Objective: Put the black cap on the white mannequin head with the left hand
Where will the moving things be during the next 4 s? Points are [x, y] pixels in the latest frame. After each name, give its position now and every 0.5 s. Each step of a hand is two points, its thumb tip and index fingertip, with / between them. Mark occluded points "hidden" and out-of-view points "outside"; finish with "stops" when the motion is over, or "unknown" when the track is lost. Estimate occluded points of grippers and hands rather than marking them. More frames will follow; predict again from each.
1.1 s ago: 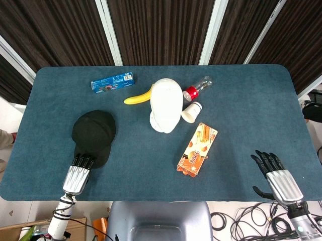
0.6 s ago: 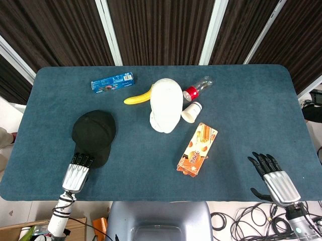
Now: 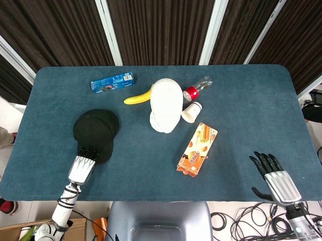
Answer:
black cap: [96, 135] [94, 125] [81, 105] [75, 79] [123, 67] [159, 79] [167, 94] [166, 102] [165, 108]
left robot hand: [95, 158]/[99, 154] [90, 147]/[93, 144] [69, 133]/[67, 131] [69, 118]/[66, 114] [110, 105]/[111, 101] [144, 109]/[147, 106] [154, 121]/[158, 118] [154, 128]/[159, 123] [150, 132]/[160, 122]
right robot hand: [252, 188]/[250, 156] [254, 189]/[252, 157] [252, 189]/[250, 158] [252, 188]/[249, 157] [255, 186]/[253, 154] [258, 185]/[258, 152] stops

